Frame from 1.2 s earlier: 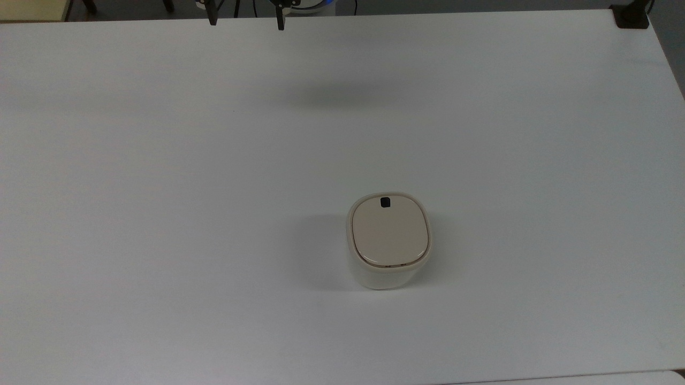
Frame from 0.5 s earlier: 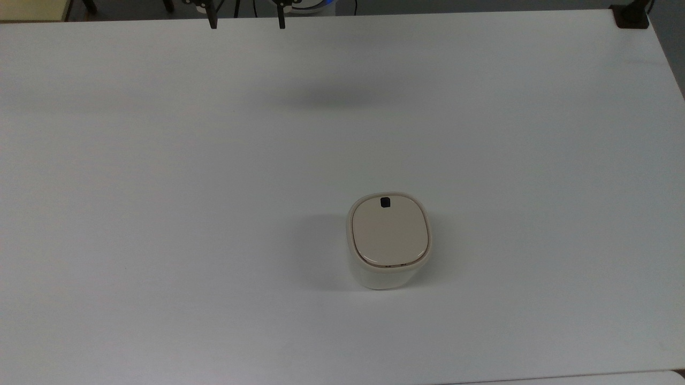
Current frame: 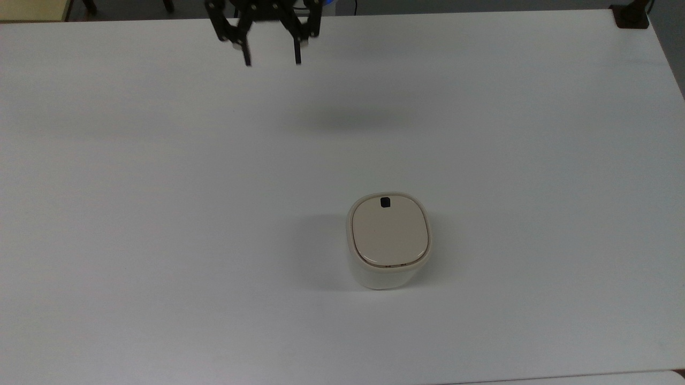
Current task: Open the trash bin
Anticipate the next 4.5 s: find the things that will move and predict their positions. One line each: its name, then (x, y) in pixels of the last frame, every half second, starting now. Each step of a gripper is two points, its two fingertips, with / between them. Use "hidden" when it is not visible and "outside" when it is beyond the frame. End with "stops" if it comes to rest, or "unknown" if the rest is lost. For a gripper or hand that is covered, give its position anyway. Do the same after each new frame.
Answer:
gripper: (248, 61)/(296, 60) (340, 140)/(341, 140) (380, 194)/(380, 194) (386, 200)/(387, 200) (387, 212)/(387, 212) (389, 212)/(389, 212) (366, 176)/(367, 176) (321, 63)/(342, 71) outside/(334, 12) outside

